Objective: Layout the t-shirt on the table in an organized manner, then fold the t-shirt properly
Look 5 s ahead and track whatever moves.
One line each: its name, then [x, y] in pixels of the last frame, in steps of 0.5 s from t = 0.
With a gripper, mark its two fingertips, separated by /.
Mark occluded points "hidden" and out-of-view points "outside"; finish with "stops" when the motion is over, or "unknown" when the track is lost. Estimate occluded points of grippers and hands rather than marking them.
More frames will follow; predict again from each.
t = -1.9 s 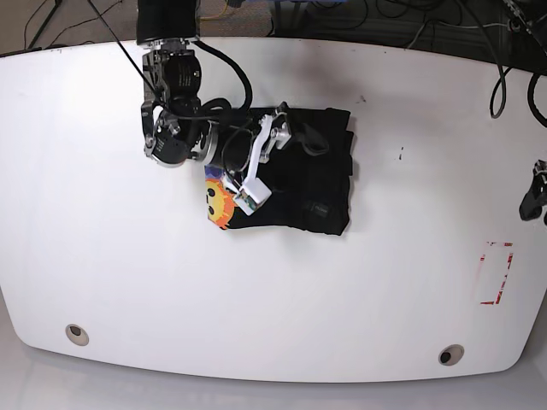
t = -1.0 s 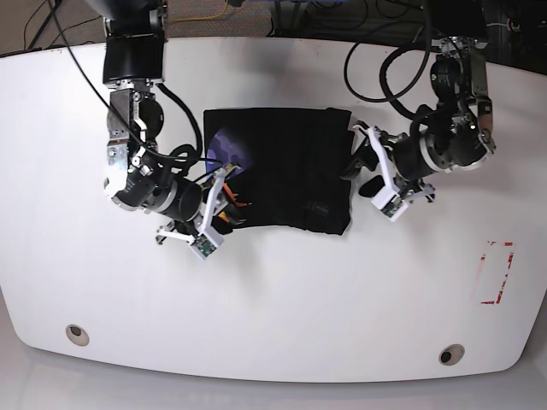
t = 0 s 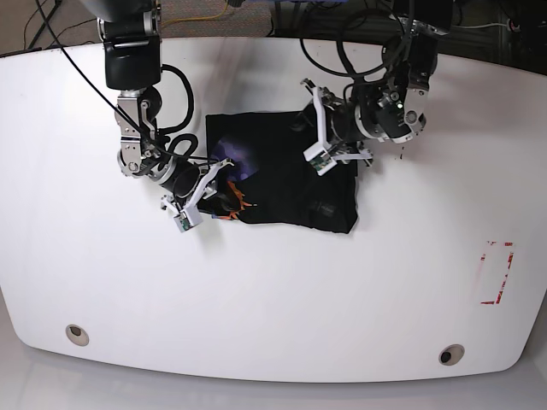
black t-shirt with sun print: [283, 169] [287, 160] [290, 151] [293, 143] [293, 143] [305, 146] [328, 148] [342, 149] [343, 150] [342, 151] [333, 149]
robot's left gripper: [307, 148]/[294, 133] [338, 163]/[324, 147] [344, 201]/[331, 184] [371, 240]/[356, 223] [331, 183]/[317, 166] [350, 161]/[337, 146] [397, 177]/[383, 162] [390, 189]/[375, 173] [414, 168]/[398, 154] [394, 166]/[380, 152] [385, 195]/[370, 181]
robot's right gripper: [234, 212]/[226, 216] [230, 189]/[222, 193] [238, 160]/[230, 164] [229, 175]/[220, 182] [239, 179]/[230, 185] [243, 175]/[234, 182] [244, 175]/[235, 182] [278, 166]/[269, 174] [312, 162]/[304, 170] [303, 158]/[296, 164] [292, 135]/[284, 142]

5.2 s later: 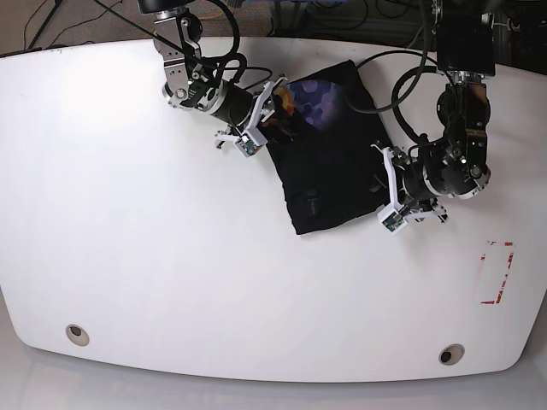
black t-shirt with sun print: [330, 148] [334, 147] [336, 146] [338, 145] [340, 144] [341, 144] [342, 144] [343, 144] [347, 143] [348, 146] [344, 156]
robot's left gripper: [384, 207]/[369, 193] [399, 216]/[385, 203] [399, 215]/[384, 200] [405, 191]/[391, 178] [421, 192]/[407, 181] [430, 219]/[415, 208] [445, 245]/[430, 232] [389, 200]/[373, 186] [364, 160]/[348, 147] [385, 166]/[370, 154] [381, 192]/[367, 178]
robot's right gripper: [293, 131]/[285, 138] [293, 130]/[286, 137] [293, 130]/[286, 137] [293, 130]/[286, 137] [294, 130]/[286, 137] [294, 130]/[286, 137] [294, 130]/[286, 137] [295, 130]/[287, 137] [297, 132]/[290, 138] [302, 128]/[294, 135] [309, 123]/[305, 127]

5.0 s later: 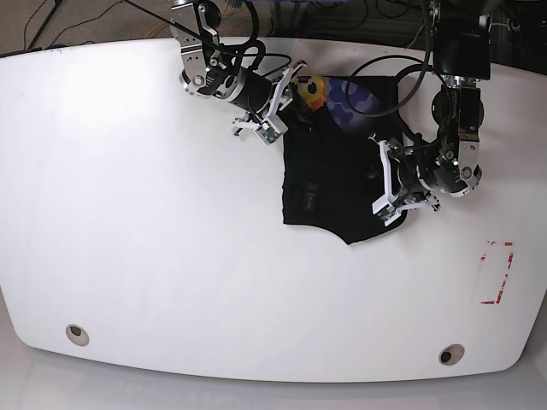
black t-shirt with sun print: [344, 156] [341, 158] [339, 158] [339, 158] [352, 157] [408, 154] [465, 151] [503, 149] [532, 146] stops
robot's left gripper: [381, 192]/[367, 178] [382, 229]/[367, 215] [348, 238]/[332, 222] [299, 211]/[278, 200] [322, 172]/[304, 165] [380, 168]/[362, 160] [449, 165]/[433, 155] [489, 159]/[474, 149] [515, 158]/[501, 148] [524, 178]/[511, 167] [529, 241]/[512, 232]
robot's right gripper: [309, 123]/[305, 127] [301, 151]/[296, 156] [224, 199]/[217, 203] [169, 205]/[162, 209] [163, 196]/[157, 199] [163, 194]/[157, 197] [164, 186]/[158, 189] [165, 184]/[158, 187] [165, 180]/[159, 183] [166, 176]/[160, 179] [169, 188]/[163, 191]

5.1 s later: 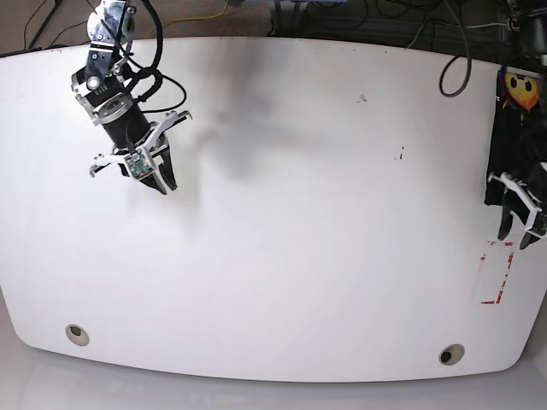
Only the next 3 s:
robot's left gripper: [520, 251]/[502, 243] [459, 200]/[438, 193] [420, 90]/[399, 84] [390, 4]/outside outside outside outside
robot's right gripper: [176, 190]/[169, 193] [167, 171]/[161, 173] [172, 83]/[165, 85] [184, 15]/[178, 17] outside outside outside

